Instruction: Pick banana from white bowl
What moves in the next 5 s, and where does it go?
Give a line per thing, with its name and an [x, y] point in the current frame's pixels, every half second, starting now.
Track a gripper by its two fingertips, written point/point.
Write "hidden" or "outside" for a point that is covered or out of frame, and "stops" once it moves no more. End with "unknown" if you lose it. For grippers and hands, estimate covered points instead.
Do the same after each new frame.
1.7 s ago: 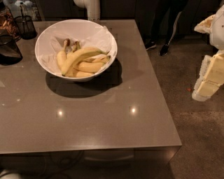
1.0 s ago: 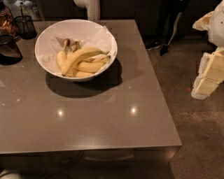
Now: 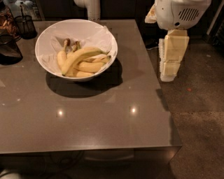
robot gripper: [166, 79]/[146, 21] [152, 69]/[133, 14] [138, 58]/[120, 8] [126, 50]/[109, 2] [118, 49]/[103, 3] [110, 49]/[98, 10] [104, 48]/[95, 21] [99, 49]/[92, 28] [97, 52]/[89, 32] [95, 55]/[87, 37] [93, 59]/[86, 41]

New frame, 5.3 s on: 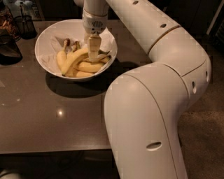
yellow banana: [81, 58] [81, 57] [82, 57] [82, 54] [81, 50] [84, 49] [83, 48] [81, 46] stops
robot gripper: [93, 60]/[86, 43] [92, 58]/[87, 46] [92, 55]/[88, 46] [92, 52]/[88, 43] [92, 47]/[87, 37] [92, 45]/[86, 34] [90, 43]/[84, 31] [90, 42]/[83, 28] [89, 41]/[82, 26] [88, 42]/[81, 26] [86, 43]/[79, 27]

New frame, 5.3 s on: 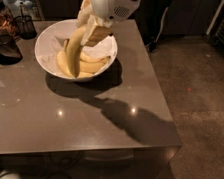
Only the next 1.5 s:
yellow banana: [80, 45] [79, 43] [85, 50] [85, 49]
robot gripper: [85, 44]/[78, 27] [84, 42]/[77, 24] [90, 49]/[83, 30] [89, 48]/[83, 29]

